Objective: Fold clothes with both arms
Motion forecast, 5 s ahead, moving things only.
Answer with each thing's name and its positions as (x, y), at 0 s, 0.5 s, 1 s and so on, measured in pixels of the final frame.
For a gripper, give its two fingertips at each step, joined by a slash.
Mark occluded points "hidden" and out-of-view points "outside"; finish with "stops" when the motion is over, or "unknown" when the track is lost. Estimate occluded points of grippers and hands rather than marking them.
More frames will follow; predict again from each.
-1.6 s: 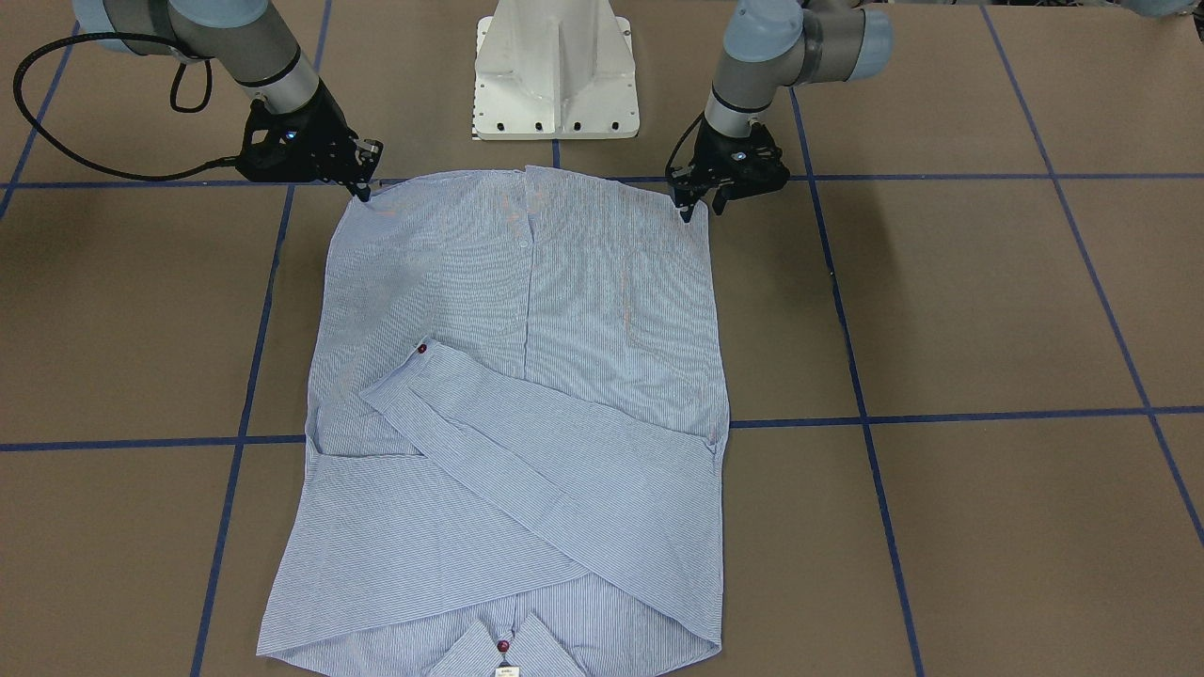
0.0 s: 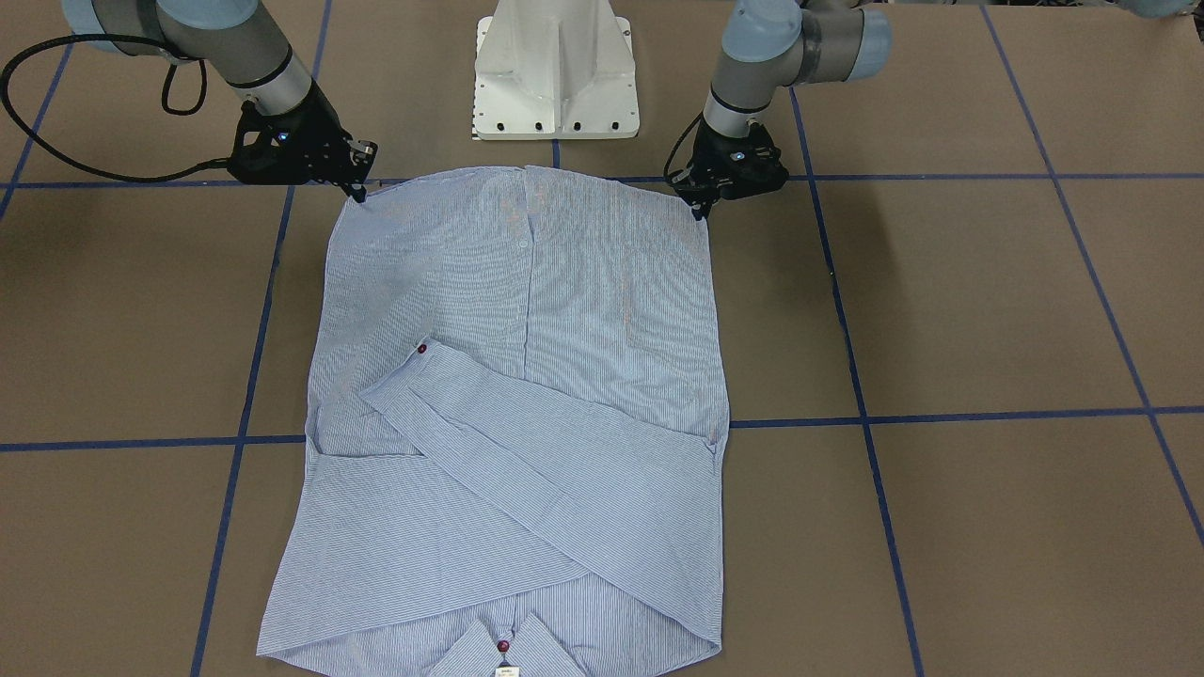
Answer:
light blue striped shirt: (515, 429) (517, 425) (519, 420) (525, 394) (532, 359) (538, 331) (538, 334) (538, 336) (538, 342) (539, 386) (540, 430)
robot's left gripper: (701, 217)/(694, 219) (698, 212)/(697, 213) (694, 171)/(693, 171) (685, 125)/(684, 125) (696, 87)/(696, 87) (698, 87)/(697, 87) (701, 106)/(700, 106) (702, 112)/(701, 112) (702, 132)/(702, 132) (734, 215)/(733, 215) (793, 330)/(792, 330)
robot's right gripper: (361, 199)/(360, 199) (359, 191)/(359, 191) (364, 164)/(364, 164) (369, 113)/(368, 113) (366, 77)/(365, 77) (358, 85)/(357, 85) (346, 114)/(346, 114) (344, 121)/(344, 121) (343, 165)/(342, 165) (329, 276)/(328, 276) (309, 405)/(308, 405)

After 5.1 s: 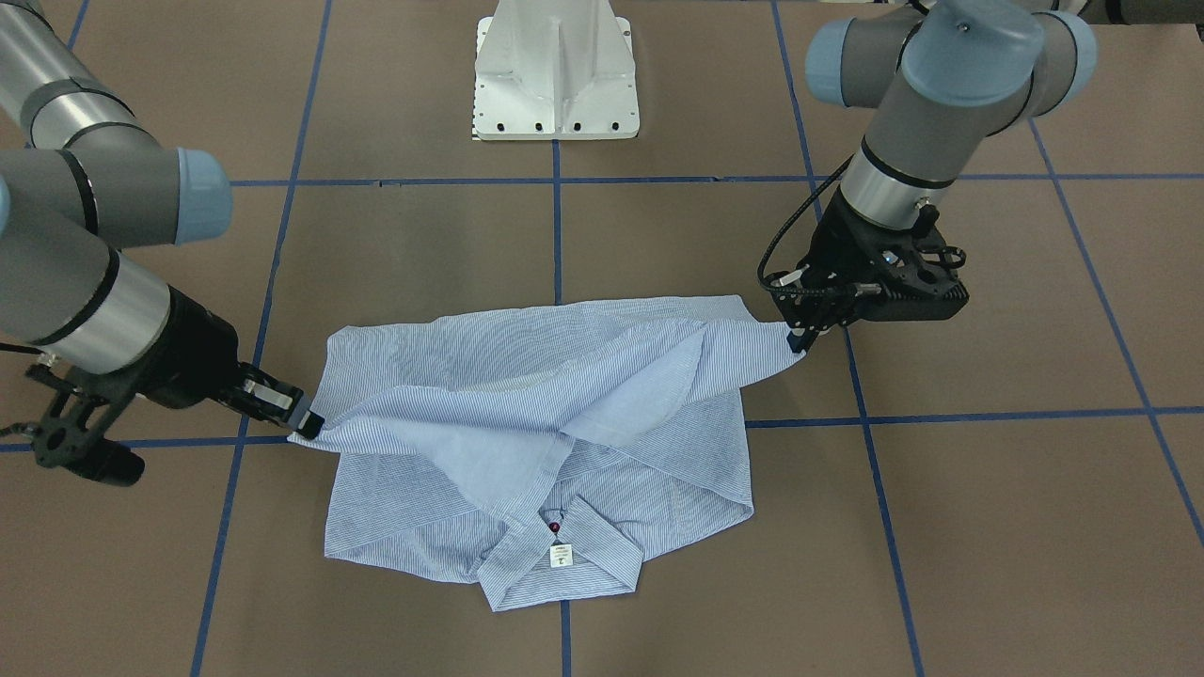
robot's left gripper: (795, 346)/(794, 346) (779, 394)/(778, 394) (780, 441)/(779, 441) (779, 474)/(778, 474) (786, 483)/(785, 483) (783, 484)/(782, 484) (809, 486)/(770, 486) (852, 477)/(781, 475) (853, 466)/(781, 463) stops
robot's right gripper: (316, 428)/(315, 428) (343, 493)/(342, 493) (323, 517)/(322, 516) (320, 510)/(319, 510) (301, 505)/(300, 504) (301, 502)/(300, 502) (318, 510)/(290, 496) (355, 458)/(295, 439) (359, 393)/(301, 380) (359, 371)/(304, 361) (359, 368)/(328, 362)

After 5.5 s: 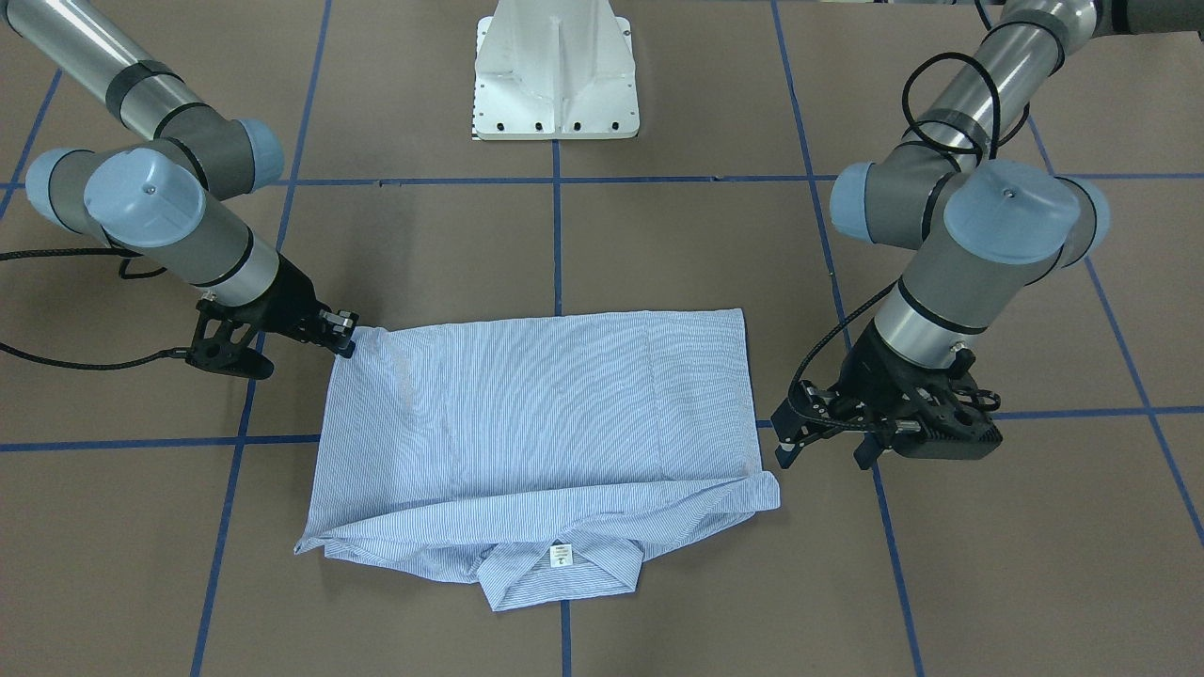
light blue striped shirt: (538, 448) (485, 396) (444, 331) (421, 290) (416, 279) (411, 268) stops
robot's left gripper: (854, 465)/(782, 462) (858, 466)/(784, 463) (857, 463)/(784, 460) (864, 455)/(791, 451) (854, 431)/(782, 424) (732, 314)/(672, 306) (652, 260)/(599, 262) (643, 262)/(593, 270) (651, 268)/(604, 278) (648, 266)/(603, 276) (643, 260)/(599, 269)
robot's right gripper: (348, 351)/(348, 351) (324, 252)/(324, 252) (322, 158)/(321, 158) (309, 81)/(308, 81) (335, 87)/(311, 90) (371, 153)/(318, 168) (364, 173)/(309, 194) (360, 179)/(304, 201) (359, 186)/(304, 206) stops

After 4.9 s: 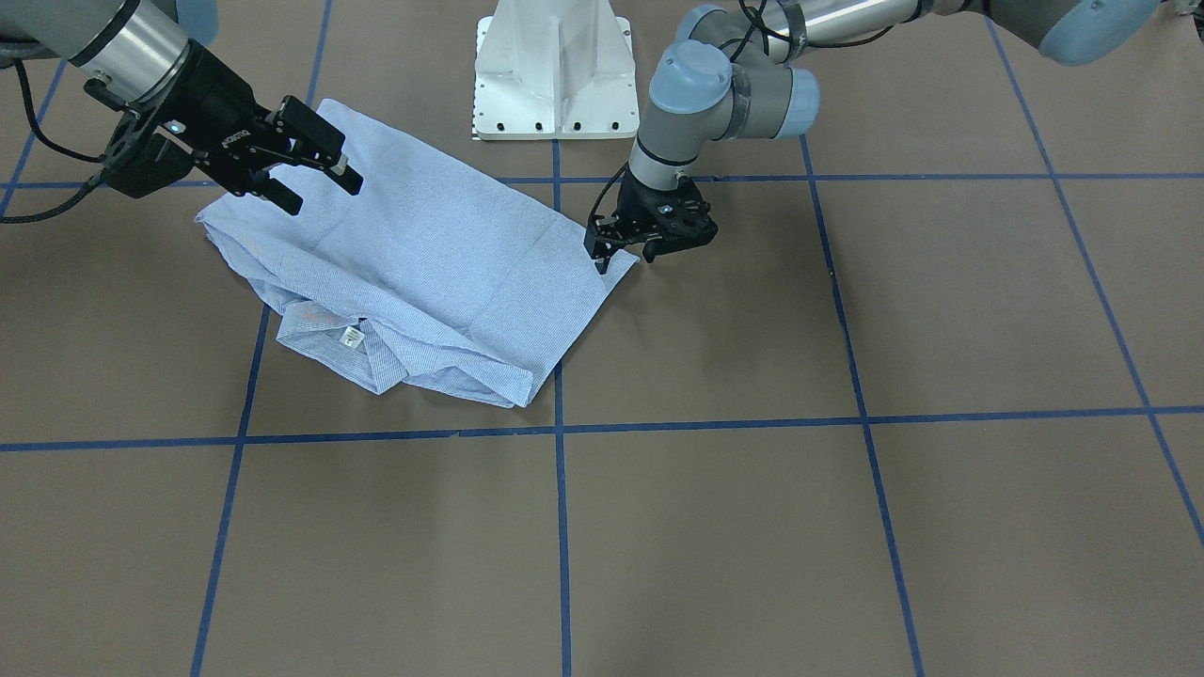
light blue striped shirt: (408, 261) (408, 261) (408, 261) (408, 261) (448, 282) (486, 308) (497, 343) (509, 378) (511, 391) stops
robot's left gripper: (644, 261)/(600, 270) (636, 255)/(596, 263) (627, 255)/(600, 261) (611, 255)/(610, 255) (632, 275)/(632, 275) (665, 368)/(664, 369) (647, 466)/(647, 467) (646, 526)/(646, 526) (629, 544)/(627, 543) (656, 538)/(612, 535) (760, 457)/(695, 447)
robot's right gripper: (358, 190)/(302, 210) (357, 191)/(301, 210) (356, 193)/(301, 211) (356, 194)/(300, 212) (353, 198)/(298, 215) (350, 202)/(295, 218) (348, 205)/(293, 221) (347, 209)/(292, 225) (348, 218)/(292, 233) (376, 229)/(318, 243) (434, 244)/(366, 251)

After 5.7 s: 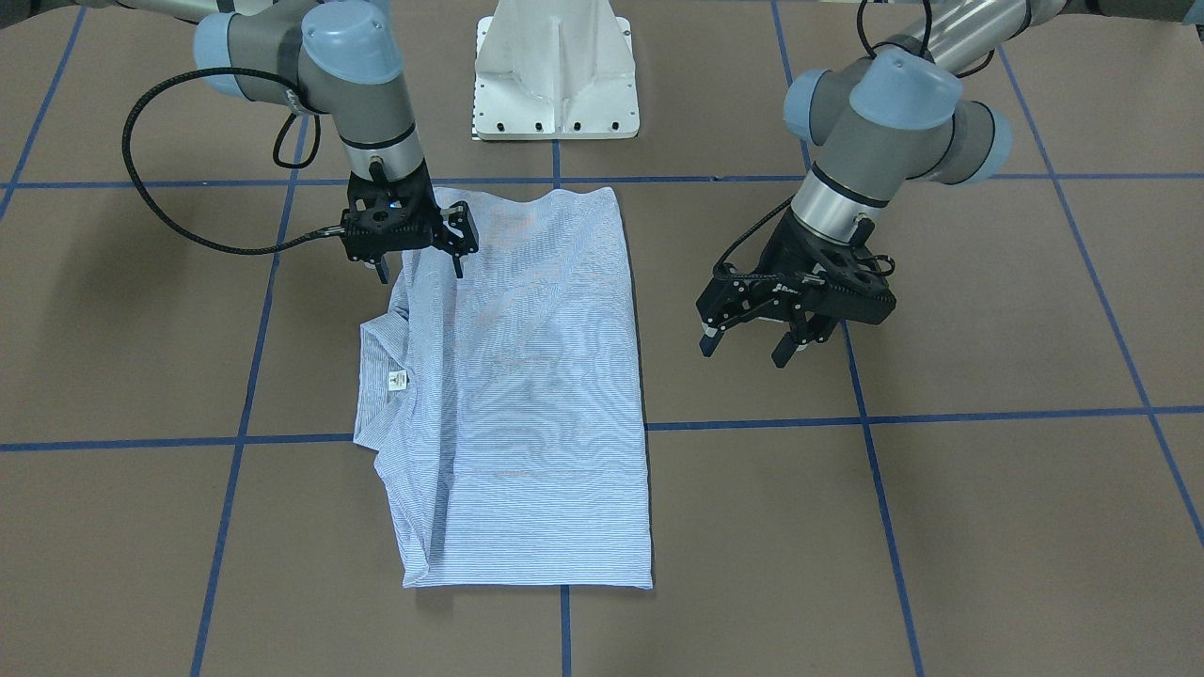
robot's left gripper: (773, 367)/(706, 356) (761, 354)/(694, 342) (747, 348)/(681, 335) (726, 340)/(660, 326) (715, 338)/(649, 322) (668, 297)/(607, 285) (634, 251)/(579, 245) (632, 231)/(581, 231) (632, 209)/(582, 213) (628, 206)/(582, 211) (623, 202)/(580, 206)
robot's right gripper: (456, 274)/(388, 280) (454, 290)/(388, 295) (426, 299)/(359, 304) (371, 302)/(300, 309) (374, 288)/(302, 298) (398, 243)/(327, 257) (420, 212)/(349, 226) (437, 202)/(367, 218) stops

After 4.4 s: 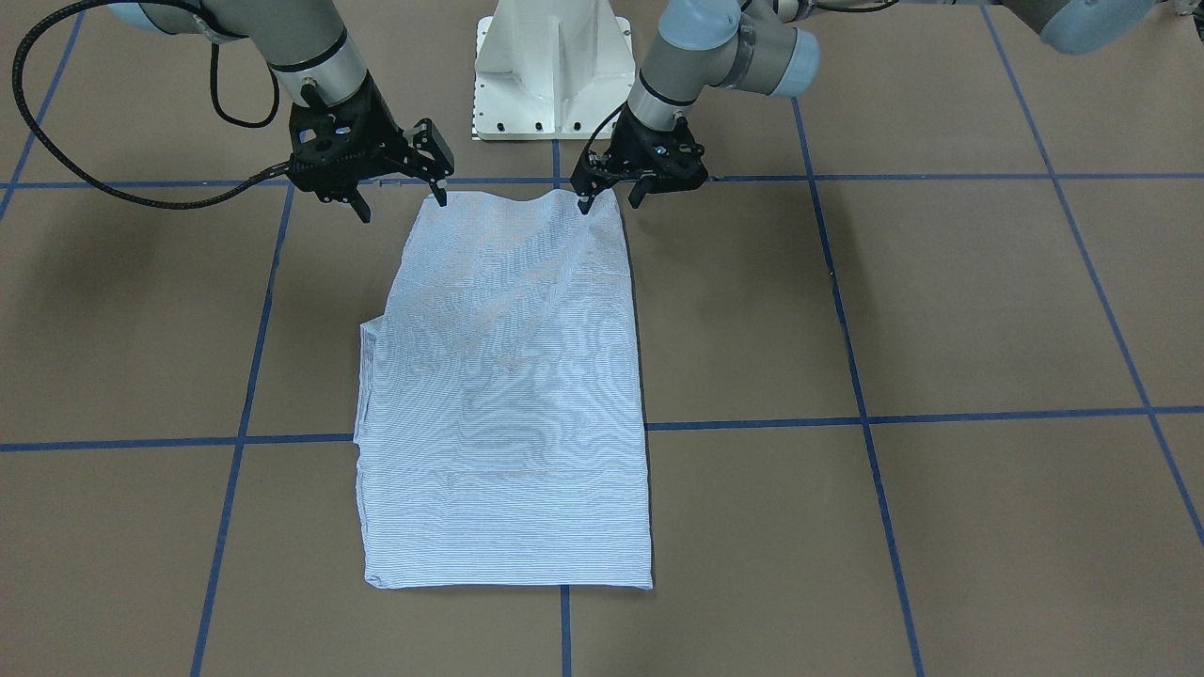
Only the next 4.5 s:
robot's left gripper: (628, 206)/(583, 211) (624, 203)/(581, 207) (618, 199)/(581, 203) (615, 199)/(583, 203) (608, 201)/(589, 203) (600, 201)/(599, 201) (596, 189)/(595, 189) stops
robot's right gripper: (441, 204)/(371, 219) (439, 207)/(369, 222) (438, 210)/(369, 224) (438, 210)/(369, 224) (436, 211)/(367, 225) (435, 211)/(366, 225) (465, 196)/(400, 203) (487, 200)/(431, 192) (455, 224)/(408, 203) (458, 211)/(412, 188)

